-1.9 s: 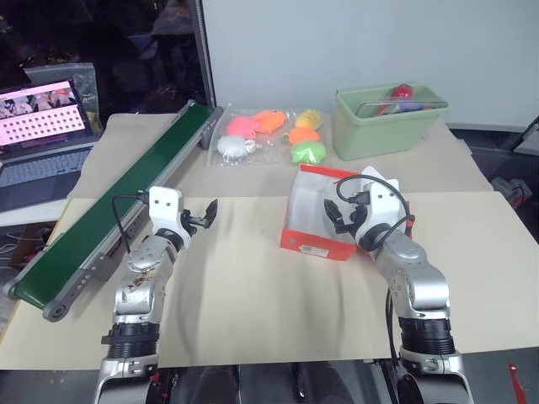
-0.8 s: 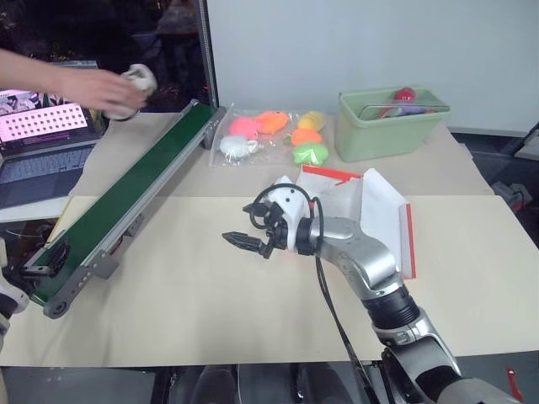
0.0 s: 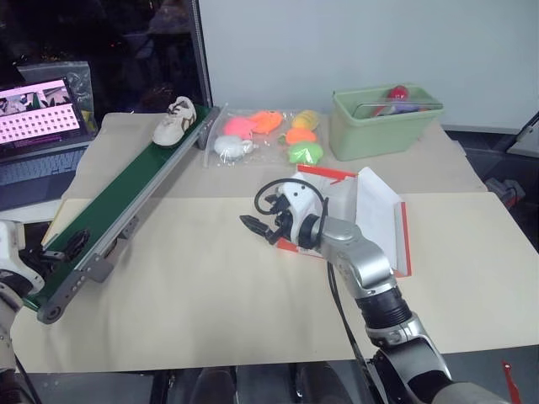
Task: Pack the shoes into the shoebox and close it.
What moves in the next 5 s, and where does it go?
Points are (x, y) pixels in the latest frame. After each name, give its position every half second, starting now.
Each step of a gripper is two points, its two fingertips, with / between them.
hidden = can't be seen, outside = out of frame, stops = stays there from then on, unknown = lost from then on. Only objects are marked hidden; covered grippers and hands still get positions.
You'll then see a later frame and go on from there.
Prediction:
white sneaker with brown stripes: (175, 122) (154, 144) (128, 172) (104, 198) (95, 210) (92, 99) (201, 137) (244, 150) (256, 155) (263, 154) (271, 147)
left gripper: (44, 229)/(88, 231) (57, 211)/(96, 223) (58, 198)/(97, 209) (68, 208)/(97, 218) (77, 220)/(96, 226) (88, 128)/(109, 129) (189, 162)/(206, 163) (226, 173)/(243, 175) (237, 177)/(253, 180) (247, 175)/(261, 181) (254, 172)/(267, 178)
right gripper: (239, 216)/(264, 199) (245, 216)/(271, 199) (246, 217)/(272, 201) (249, 215)/(275, 200) (250, 211)/(276, 197) (250, 207)/(278, 195) (262, 175)/(271, 178) (261, 169)/(266, 177) (261, 166)/(265, 176) (256, 160)/(261, 170) (253, 157)/(258, 168)

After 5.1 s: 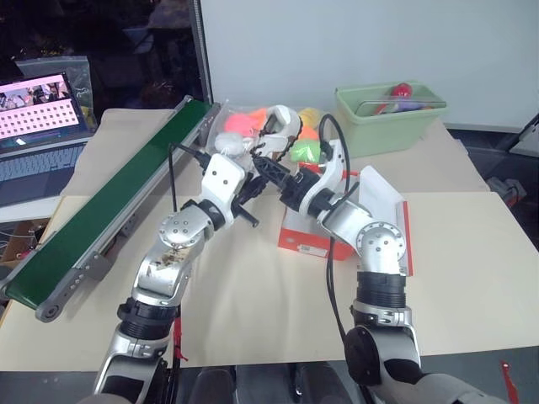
white sneaker with brown stripes: (272, 146) (272, 146) (289, 138) (360, 120) (343, 189) (340, 209) (340, 214) (324, 224) stops
red shoebox with hinged lid: (344, 217) (344, 217) (344, 217) (344, 217) (347, 217) (350, 218) (356, 216) stops
left gripper: (255, 172)/(269, 178) (255, 172)/(269, 178) (255, 167)/(278, 183) (264, 190)/(280, 210) (292, 205)/(303, 228) (274, 206)/(283, 230) (276, 206)/(284, 231) (274, 201)/(284, 225) (249, 186)/(265, 208) (187, 189)/(212, 206) (125, 191)/(158, 205)
right gripper: (253, 157)/(258, 167) (257, 157)/(260, 165) (278, 149)/(280, 156) (348, 130)/(350, 138) (339, 193)/(341, 196) (335, 214)/(340, 210) (331, 207)/(335, 203) (328, 182)/(333, 178) (311, 177)/(318, 171) (293, 202)/(305, 187) (275, 228)/(293, 203)

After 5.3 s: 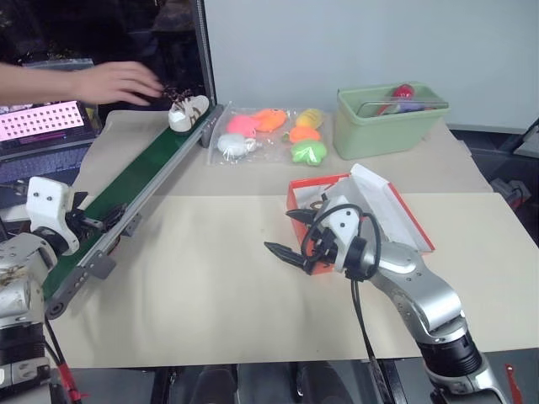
white sneaker with brown stripes: (189, 113) (167, 134) (143, 158) (119, 184) (125, 187) (189, 170) (247, 164) (249, 160) (239, 143) (244, 132) (257, 137)
left gripper: (88, 193)/(126, 205) (90, 200)/(125, 211) (86, 202)/(119, 214) (85, 207)/(119, 217) (106, 201)/(135, 205) (173, 177)/(198, 181) (235, 162)/(260, 170) (243, 152)/(267, 159) (234, 133)/(259, 139) (238, 123)/(263, 128) (247, 131)/(271, 138)
right gripper: (264, 243)/(286, 213) (263, 237)/(286, 210) (261, 233)/(286, 208) (264, 228)/(290, 204) (265, 222)/(291, 198) (267, 193)/(281, 190) (276, 165)/(282, 186) (280, 153)/(283, 182) (269, 171)/(283, 170) (253, 189)/(279, 158) (244, 171)/(272, 148)

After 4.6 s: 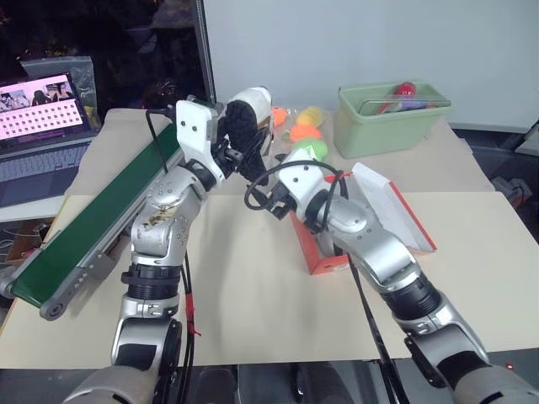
white sneaker with brown stripes: (248, 133) (259, 138) (274, 138) (300, 132) (327, 127) (347, 140) (353, 188) (348, 216) (350, 223) (349, 225) (341, 222)
left gripper: (241, 124)/(266, 130) (249, 133)/(273, 140) (250, 137)/(275, 146) (245, 136)/(274, 151) (240, 136)/(274, 155) (245, 158)/(275, 186) (257, 173)/(284, 205) (257, 179)/(283, 212) (250, 181)/(278, 213) stops
right gripper: (250, 187)/(275, 157) (243, 168)/(271, 146) (250, 156)/(279, 138) (280, 149)/(304, 133) (310, 141)/(329, 128) (338, 151)/(352, 138) (348, 194)/(357, 181) (344, 218)/(352, 205) (348, 227)/(354, 213) (350, 228)/(355, 214) (344, 224)/(348, 211)

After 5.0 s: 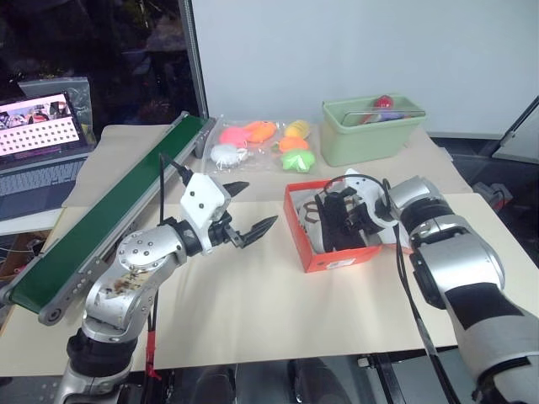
white sneaker with brown stripes: (318, 222) (318, 218) (328, 209) (333, 209) (337, 210) (334, 210) (334, 210) (333, 207) (333, 204) (333, 201) (308, 193)
white sneaker with brown stripes: (341, 222) (339, 220) (357, 208) (363, 209) (366, 210) (363, 209) (362, 209) (361, 206) (359, 203) (358, 199) (333, 191)
red shoebox with hinged lid: (348, 222) (349, 219) (365, 210) (369, 210) (372, 211) (370, 210) (369, 210) (365, 206) (361, 202) (356, 198) (349, 187)
left gripper: (250, 183)/(279, 215) (251, 179)/(279, 211) (256, 171)/(284, 204) (256, 177)/(284, 208) (261, 184)/(287, 216) (273, 197)/(295, 232) (273, 199)/(295, 234) (271, 197)/(294, 231) (269, 194)/(293, 229) (267, 192)/(291, 226) (265, 188)/(290, 222)
right gripper: (344, 224)/(348, 211) (341, 222)/(345, 210) (357, 194)/(360, 183) (360, 163)/(365, 163) (416, 200)/(420, 205) (452, 264)/(455, 270) (421, 274)/(425, 278) (406, 257)/(411, 259) (399, 237)/(405, 236) (392, 216)/(398, 213) (367, 209)/(372, 207)

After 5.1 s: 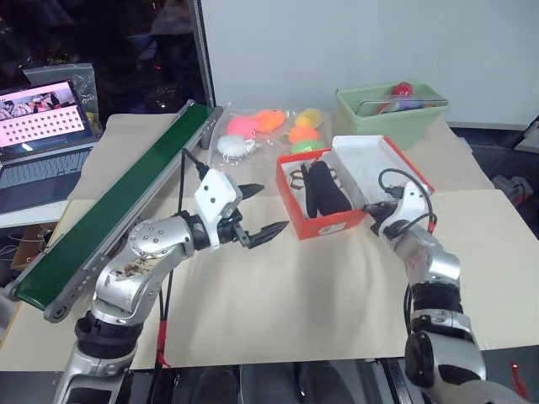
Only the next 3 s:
white sneaker with brown stripes: (304, 191) (317, 189) (302, 194) (287, 200) hidden hidden hidden
white sneaker with brown stripes: (328, 189) (343, 188) (326, 192) (308, 196) hidden hidden hidden
red shoebox with hinged lid: (349, 185) (365, 178) (336, 182) (307, 187) (301, 196) stops
left gripper: (264, 187)/(290, 221) (264, 188)/(289, 222) (265, 189)/(288, 224) (265, 191)/(288, 226) (258, 192)/(281, 226) (249, 194)/(273, 226) (245, 194)/(269, 225)
right gripper: (364, 208)/(369, 205) (390, 198)/(396, 195) (370, 198)/(378, 178) (350, 199)/(360, 160) (329, 199)/(335, 169) (307, 200)/(308, 181) (302, 200)/(300, 185)

